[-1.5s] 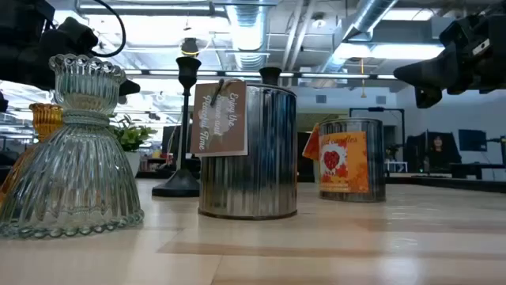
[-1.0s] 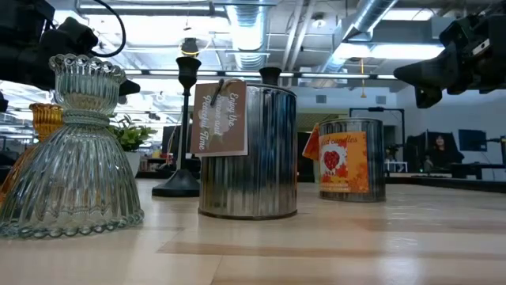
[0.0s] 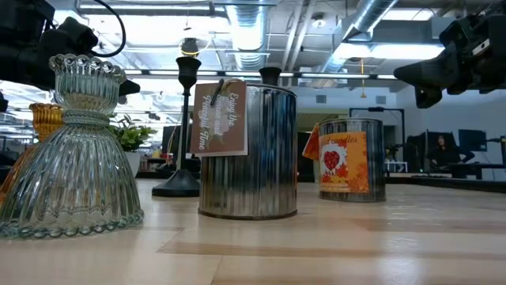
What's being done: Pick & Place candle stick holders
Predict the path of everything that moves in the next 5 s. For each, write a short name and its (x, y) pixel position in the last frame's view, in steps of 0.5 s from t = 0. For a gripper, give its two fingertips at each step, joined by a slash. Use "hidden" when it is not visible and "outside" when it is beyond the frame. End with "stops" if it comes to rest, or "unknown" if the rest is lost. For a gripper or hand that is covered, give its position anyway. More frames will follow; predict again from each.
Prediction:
robot's left gripper: (139, 89)/(138, 88) (139, 89)/(138, 88) (139, 89)/(138, 88) (140, 90)/(139, 89) (141, 87)/(140, 85) (142, 79)/(142, 77) (143, 84)/(143, 83) (146, 92)/(146, 91) stops
robot's right gripper: (394, 75)/(394, 75) (394, 75)/(394, 75) (394, 75)/(394, 75) (394, 75)/(394, 75) (394, 62)/(394, 62) (394, 61)/(394, 61) (393, 61)/(393, 61) (388, 68)/(388, 68) (363, 80)/(363, 80) (367, 104)/(367, 104) (358, 98)/(358, 98)

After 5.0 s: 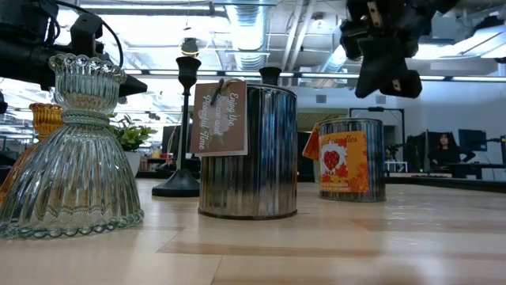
ribbed candle jar with orange label: (352, 160) (352, 160) (352, 160) (352, 159) (352, 158) (350, 123) (332, 72) (317, 65) (303, 81) (299, 88) (302, 91)
robot's right gripper: (358, 98)/(358, 98) (367, 115)/(367, 115) (364, 111)/(370, 119) (361, 136)/(367, 142) (360, 138)/(360, 138) (371, 107)/(371, 107) (345, 53)/(345, 53) (328, 55)/(328, 55) (308, 66)/(308, 66) (311, 79)/(311, 79) (311, 82)/(311, 82)

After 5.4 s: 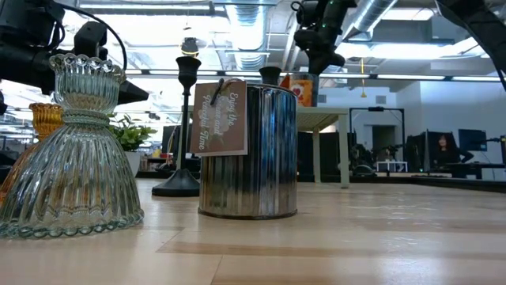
robot's right gripper: (309, 81)/(309, 81) (309, 83)/(309, 83) (312, 84)/(312, 84) (306, 92)/(306, 92) (305, 91)/(305, 91) (305, 91)/(308, 93) (307, 70)/(312, 73) (321, 6)/(324, 12) outside outside/(358, 3) (335, 11)/(337, 15)

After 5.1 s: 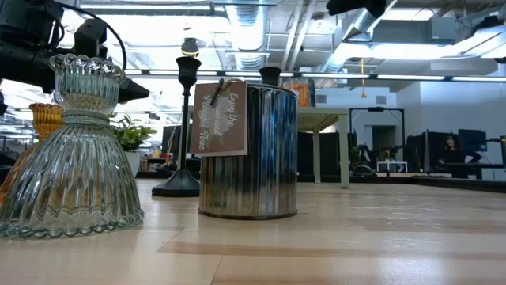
robot's right gripper: (327, 9)/(328, 13) (309, 15)/(311, 19) (294, 19)/(294, 27) (302, 12)/(301, 21) outside/(311, 7) outside (285, 33)/(291, 48) (280, 75)/(289, 87) (290, 83)/(298, 95) (282, 103)/(290, 113) (285, 106)/(286, 108)

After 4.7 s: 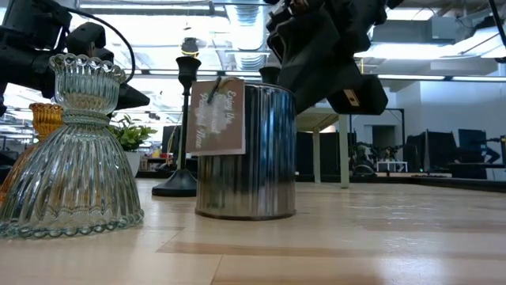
silver candle jar with brown tag: (246, 151) (252, 150) (280, 150) (324, 152) (337, 157) (337, 157) (338, 154) (342, 139) (346, 124) (348, 87) (342, 55)
robot's right gripper: (281, 102)/(288, 112) (291, 110)/(291, 110) (298, 107)/(298, 107) (338, 75)/(338, 76) (347, 86)/(349, 88) (344, 114)/(351, 121) (350, 127)/(355, 132) (351, 129)/(351, 129) (354, 104)/(354, 104) (372, 69)/(372, 69) (368, 50)/(368, 50)

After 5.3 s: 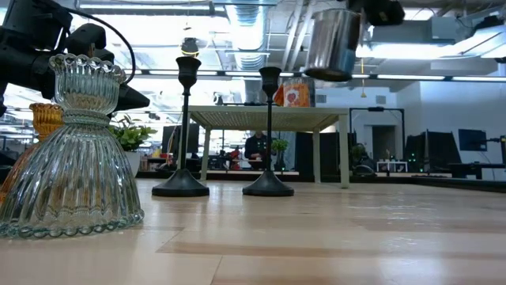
silver candle jar with brown tag: (333, 45) (317, 64) (320, 80) (322, 82) (320, 84) (319, 85) (317, 87) (312, 87) stops
robot's right gripper: (347, 36)/(347, 36) (328, 52)/(328, 52) (330, 67)/(330, 67) (331, 69)/(331, 69) (328, 74)/(328, 74) (327, 75)/(327, 75) (325, 80)/(325, 80) (320, 79)/(320, 79) (319, 72)/(323, 75) (320, 40)/(324, 45) outside

